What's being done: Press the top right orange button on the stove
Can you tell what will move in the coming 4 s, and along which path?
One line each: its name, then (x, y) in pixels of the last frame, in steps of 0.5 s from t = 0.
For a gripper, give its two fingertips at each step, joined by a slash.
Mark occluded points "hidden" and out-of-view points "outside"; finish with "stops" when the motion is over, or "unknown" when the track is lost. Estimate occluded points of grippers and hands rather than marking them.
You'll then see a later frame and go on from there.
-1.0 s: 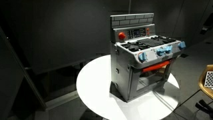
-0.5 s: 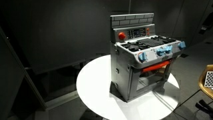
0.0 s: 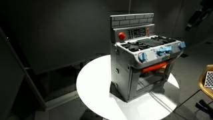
black robot gripper: (187, 30)/(195, 27) (172, 31)/(181, 27) (161, 30)/(170, 27) (154, 30)/(164, 27) (150, 30)/(159, 27) (148, 30)/(158, 27) (153, 28)/(163, 25) (166, 24)/(175, 21) (186, 19)/(194, 16)

